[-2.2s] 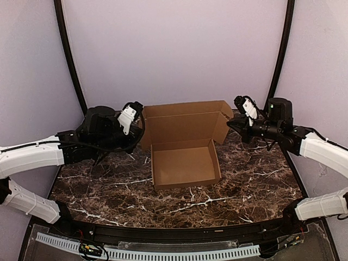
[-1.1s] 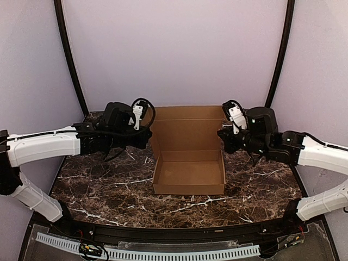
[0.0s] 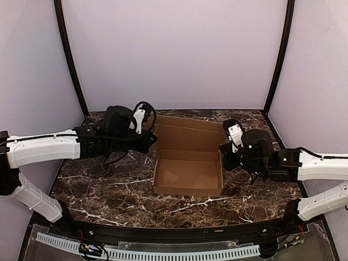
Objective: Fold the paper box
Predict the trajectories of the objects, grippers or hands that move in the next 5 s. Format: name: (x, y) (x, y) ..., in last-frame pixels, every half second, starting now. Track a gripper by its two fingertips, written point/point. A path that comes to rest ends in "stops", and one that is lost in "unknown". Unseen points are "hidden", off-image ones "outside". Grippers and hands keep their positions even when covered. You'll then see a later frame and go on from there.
brown cardboard box: (189, 156) (192, 155) (193, 161) (193, 167) (193, 171) (191, 173) (191, 175) (190, 176) (189, 177) (189, 180) (189, 181)
robot's left gripper: (157, 139)/(157, 139) (158, 140)/(158, 140) (159, 149)/(159, 149) (160, 169)/(160, 169) (158, 168)/(158, 168) (157, 169)/(157, 169) (157, 169)/(157, 169) (154, 172)/(155, 173) (147, 182)/(152, 184) (129, 175)/(135, 179) (134, 169)/(142, 176)
robot's right gripper: (219, 148)/(219, 148) (218, 140)/(218, 140) (220, 157)/(220, 157) (221, 169)/(226, 167) (226, 173)/(235, 169) (234, 179)/(242, 174) (231, 156)/(236, 152) (202, 150)/(204, 149) (191, 165)/(191, 165) (192, 178)/(192, 178) (193, 179)/(193, 179)

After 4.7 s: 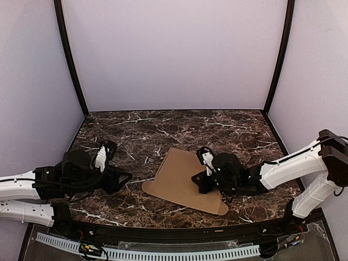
brown cardboard box: (189, 181) (189, 181) (190, 181) (188, 180) (183, 174) (178, 169) (174, 164) stops
robot's left gripper: (124, 172)/(132, 176) (139, 167)/(148, 173) (151, 157)/(161, 163) (155, 160)/(164, 163) (157, 165)/(164, 166) (150, 166)/(152, 166) (142, 162)/(145, 162) (131, 152)/(140, 152) (128, 155)/(142, 154) (129, 159)/(142, 157) (133, 163)/(145, 161)
robot's right gripper: (192, 179)/(192, 179) (197, 178)/(198, 177) (215, 176)/(226, 173) (223, 187)/(234, 186) (215, 185)/(223, 185) (207, 173)/(213, 174) (199, 158)/(203, 158) (204, 152)/(213, 150) (202, 149)/(216, 140) (197, 172)/(207, 151) (195, 182)/(200, 158)

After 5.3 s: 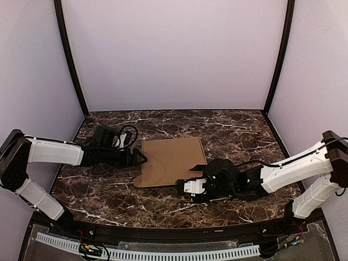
brown cardboard box: (173, 163) (173, 163) (174, 162) (176, 160) (183, 158) (184, 158) (185, 158) (184, 159) (185, 160) (186, 161) (177, 154)
robot's left gripper: (134, 162)/(146, 160) (134, 163)/(146, 161) (133, 164)/(145, 162) (134, 161)/(146, 159) (138, 155)/(149, 150) (145, 156)/(154, 147) (151, 160)/(157, 148) (155, 159)/(158, 148) (157, 158)/(159, 150) (157, 157)/(159, 148) (148, 154)/(148, 144)
robot's right gripper: (189, 192)/(190, 171) (185, 187)/(185, 173) (183, 179)/(184, 176) (187, 176)/(187, 176) (196, 175)/(196, 175) (197, 177)/(197, 177) (198, 178)/(198, 178) (197, 179)/(197, 179) (197, 180)/(197, 180) (191, 199)/(199, 175) (209, 193)/(219, 164)

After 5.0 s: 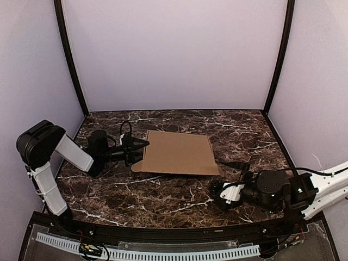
brown cardboard box: (177, 154) (171, 151) (164, 162) (161, 172) (160, 173) (160, 174) (162, 174) (170, 172) (171, 166) (165, 170) (163, 170)
robot's left gripper: (148, 154)/(148, 144) (140, 151)/(137, 140) (133, 156)/(129, 144) (129, 160)/(126, 148) (128, 160)/(125, 148) (128, 160)/(124, 149) (128, 163)/(125, 151) (121, 147)/(124, 135) (96, 138)/(108, 133) (99, 137)/(109, 134) (101, 140)/(110, 139)
robot's right gripper: (209, 193)/(219, 164) (218, 192)/(223, 164) (217, 185)/(222, 156) (208, 192)/(210, 165) (198, 204)/(197, 180) (194, 197)/(194, 179) (195, 197)/(195, 183) (198, 194)/(201, 177) (200, 186)/(204, 169) (197, 188)/(197, 173) (195, 185)/(192, 171)

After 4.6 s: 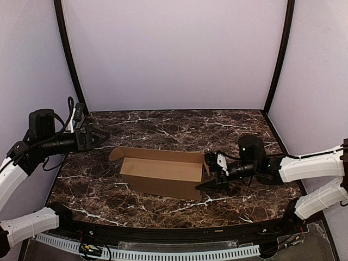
robot's left gripper: (99, 138)/(109, 135) (103, 142)/(111, 142) (112, 149)/(118, 151) (111, 147)/(118, 151) (116, 149)/(119, 152) (118, 153)/(119, 154) (120, 152)/(120, 152) (123, 149)/(123, 149) stops
robot's right gripper: (196, 187)/(195, 173) (197, 183)/(194, 169) (198, 180)/(194, 167) (198, 182)/(194, 169) (198, 181)/(194, 169) (198, 180)/(194, 168) (197, 181)/(194, 169) (193, 183)/(192, 171) stops

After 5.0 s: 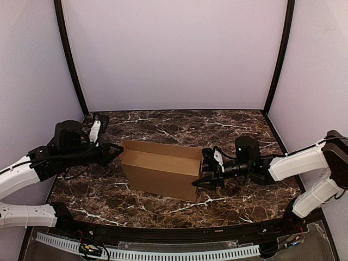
robot's right gripper: (192, 183)/(192, 170) (192, 184)/(191, 171) (191, 184)/(191, 171) (192, 180)/(193, 164) (196, 177)/(198, 157) (207, 176)/(208, 153) (216, 171)/(216, 167) (209, 176)/(209, 176) (204, 176)/(204, 176) (201, 175)/(201, 175) (199, 174)/(199, 174)

